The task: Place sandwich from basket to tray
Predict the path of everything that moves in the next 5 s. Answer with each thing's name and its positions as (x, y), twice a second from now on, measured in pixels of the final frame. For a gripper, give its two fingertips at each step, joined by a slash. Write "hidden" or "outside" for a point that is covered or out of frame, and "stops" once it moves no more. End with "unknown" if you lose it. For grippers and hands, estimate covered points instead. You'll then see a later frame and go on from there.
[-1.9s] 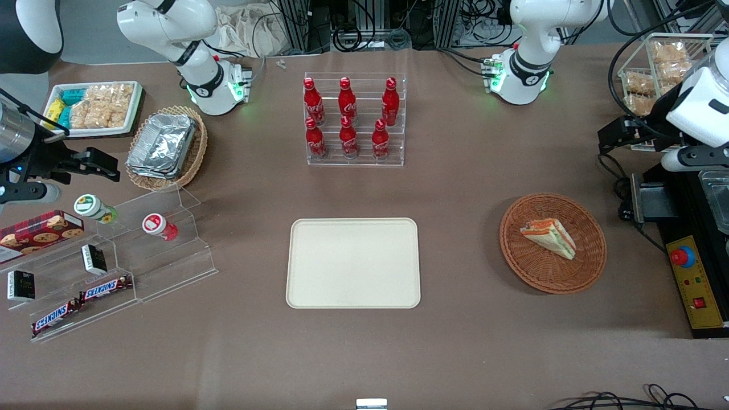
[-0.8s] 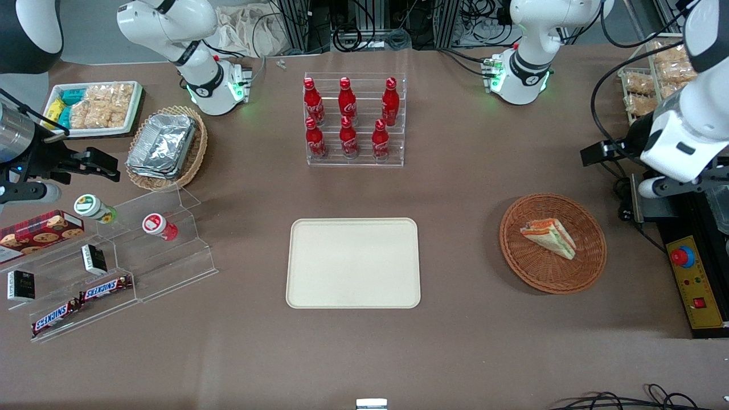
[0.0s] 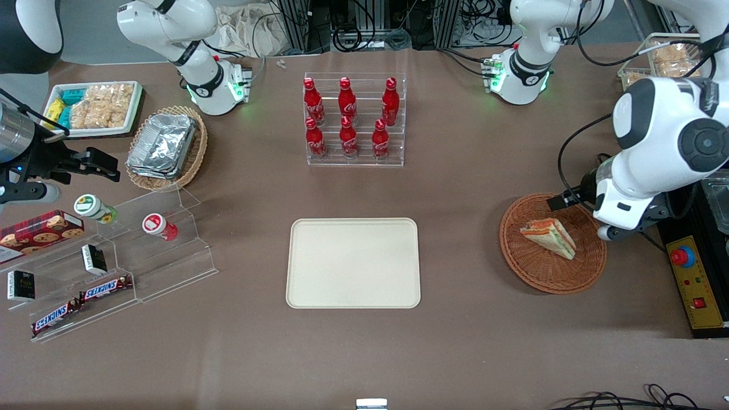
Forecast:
triangular sandwich: (550, 237) (550, 237) (550, 237) (550, 237) (550, 237) (550, 237) (553, 236) (553, 234) (525, 231) (478, 227) (449, 241)
gripper: (554, 210)/(587, 195) (550, 227)/(577, 208) (543, 240)/(564, 218) (549, 245)/(567, 220) (549, 251)/(564, 226) (549, 249)/(560, 231) (553, 245)/(559, 235) (560, 244)/(566, 234) (524, 240)/(533, 231) (472, 229)/(481, 224) (431, 246)/(441, 243)

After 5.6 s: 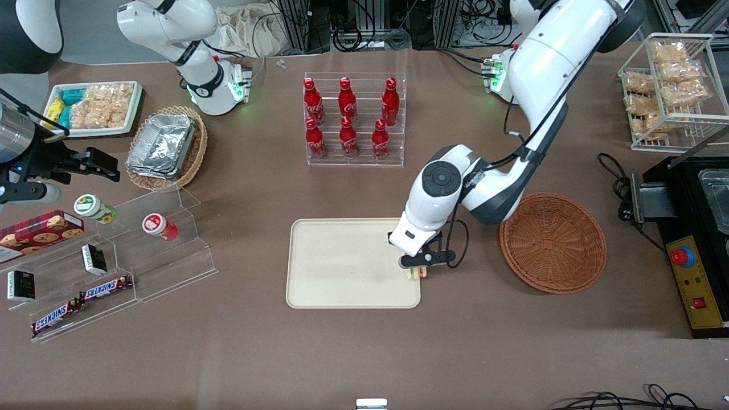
gripper: (405, 253)/(412, 252) (400, 253)/(409, 253) (391, 253)/(416, 254) (394, 268)/(427, 266) (430, 282)/(465, 274) (467, 287)/(502, 273) (477, 274)/(514, 258) (505, 234)/(547, 225) (545, 190)/(590, 183) (564, 161)/(611, 156) (594, 143)/(640, 139)

